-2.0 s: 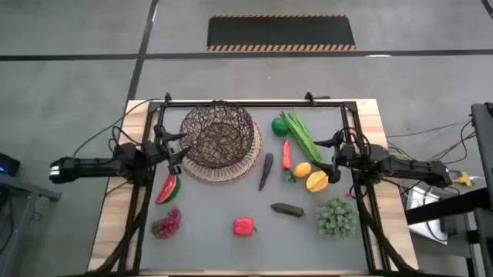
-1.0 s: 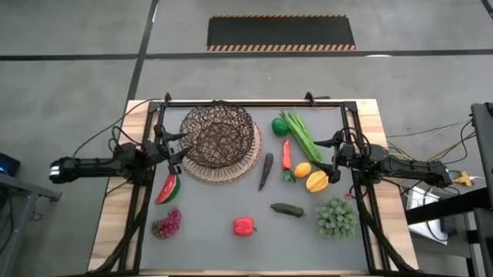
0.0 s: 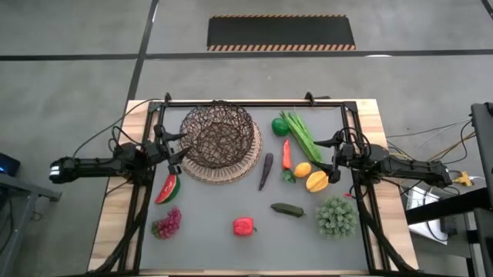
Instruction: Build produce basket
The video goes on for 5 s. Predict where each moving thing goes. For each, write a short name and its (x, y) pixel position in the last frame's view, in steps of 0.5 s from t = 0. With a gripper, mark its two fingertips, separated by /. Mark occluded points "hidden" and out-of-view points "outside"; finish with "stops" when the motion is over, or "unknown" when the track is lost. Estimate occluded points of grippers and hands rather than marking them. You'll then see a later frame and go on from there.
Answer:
robot's left gripper: (192, 137)/(196, 148) (192, 137)/(196, 148) (191, 141)/(189, 149) (188, 131)/(189, 137) (198, 134)/(199, 140) (225, 145)/(225, 154) (241, 193)/(242, 205) (247, 209)/(249, 225) (241, 211)/(243, 230) (244, 216)/(246, 235) (242, 216)/(244, 232)
robot's right gripper: (311, 163)/(313, 145) (311, 162)/(313, 146) (315, 156)/(315, 141) (315, 156)/(315, 141) (319, 152)/(320, 135) (319, 151)/(322, 133) stops

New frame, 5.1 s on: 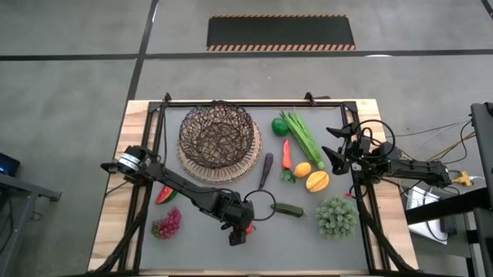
red bell pepper: (243, 225) (234, 186) (225, 147) (218, 116) (220, 120) (220, 121) stops
robot's left gripper: (242, 217)/(244, 232) (250, 189)/(252, 203) (211, 121)/(223, 126) (213, 116)/(225, 117) (214, 119)/(226, 120) (214, 118)/(225, 120) (213, 118)/(227, 120) (215, 117)/(230, 120) (213, 114)/(229, 117) (229, 131)/(242, 140) (232, 161)/(239, 178)

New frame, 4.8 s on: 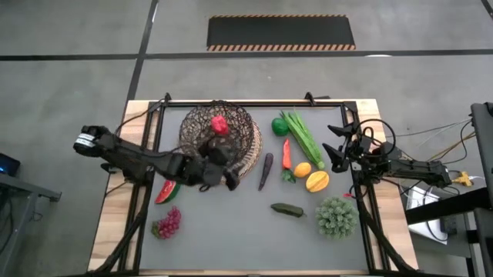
green lime: (280, 127) (280, 127) (280, 127) (280, 127) (280, 127) (280, 127) (280, 127) (280, 127) (279, 122) (273, 116) (258, 116)
robot's left gripper: (233, 151)/(243, 165) (233, 164)/(236, 182) (227, 158)/(230, 175) (210, 145)/(216, 163) (204, 142)/(211, 160) stops
robot's right gripper: (320, 145)/(324, 129) (323, 145)/(320, 133) (311, 132)/(314, 122) (290, 128)/(301, 119) (277, 121)/(288, 111) (272, 122)/(282, 113) (272, 127)/(282, 118) (272, 128)/(280, 121) (272, 123)/(279, 117) (270, 119)/(277, 112) (251, 119)/(258, 110)

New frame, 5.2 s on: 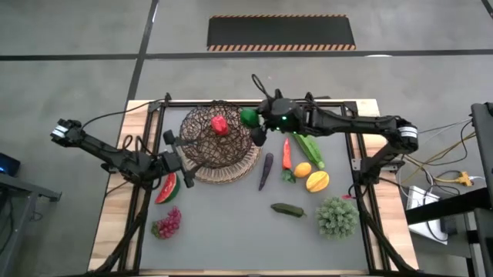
green lime: (250, 118) (231, 125) (231, 128) (232, 130) stops
robot's left gripper: (202, 139)/(210, 158) (202, 139)/(209, 158) (202, 140)/(209, 158) (202, 140)/(209, 158) (202, 140)/(209, 158) (203, 141)/(211, 159) (212, 151)/(217, 170) (220, 167)/(223, 187) (230, 188)/(231, 208) (232, 198)/(238, 216) (192, 219)/(204, 232)
robot's right gripper: (245, 121)/(251, 112) (228, 128)/(233, 119) (230, 129)/(233, 119) (230, 132)/(234, 120) (230, 132)/(235, 118) (238, 137)/(242, 123) (243, 168)/(245, 154) (253, 177)/(254, 163) (261, 181)/(261, 168) (263, 181)/(263, 167) (265, 180)/(264, 167)

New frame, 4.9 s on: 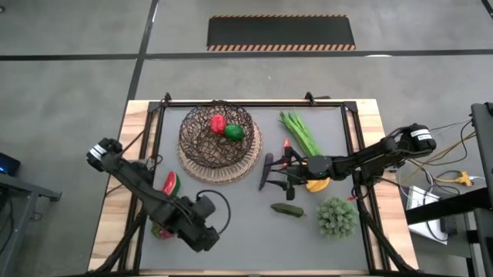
watermelon slice: (168, 189) (168, 189) (168, 189) (168, 189) (168, 189) (171, 191) (177, 199) (215, 207) (253, 209) (264, 203) (267, 198)
robot's left gripper: (201, 218)/(211, 232) (174, 200)/(187, 210) (167, 184)/(180, 193) (168, 185)/(181, 193) (169, 187)/(180, 193) (172, 189)/(179, 193) (176, 190)/(183, 195) (211, 207)/(215, 215) (250, 211)/(251, 221) (259, 201)/(260, 211) (263, 194)/(264, 204)
robot's right gripper: (265, 180)/(264, 166) (265, 180)/(264, 167) (265, 181)/(265, 167) (266, 181)/(265, 168) (266, 181)/(265, 168) (266, 182)/(265, 168) (266, 182)/(266, 168) (267, 187)/(265, 173) (273, 201)/(267, 186) (277, 205)/(269, 190) (276, 202)/(270, 190)

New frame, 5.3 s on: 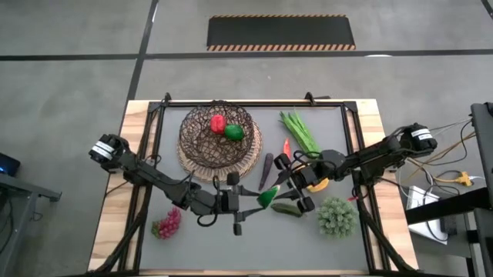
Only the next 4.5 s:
watermelon slice: (268, 197) (261, 185) (253, 172) (243, 158) (223, 137) (215, 131) (210, 130) (206, 130) stops
robot's left gripper: (263, 193)/(264, 203) (262, 191)/(263, 204) (244, 180)/(244, 196) (216, 157)/(221, 173) (197, 143)/(203, 160) (188, 138)/(194, 154) stops
robot's right gripper: (274, 199)/(271, 193) (273, 198)/(272, 196) (261, 179)/(261, 177) (241, 154)/(242, 152) (218, 132)/(219, 130) (209, 122)/(209, 121) (204, 117)/(205, 116) (203, 118)/(209, 114) (205, 120)/(212, 114) (217, 132)/(222, 123)

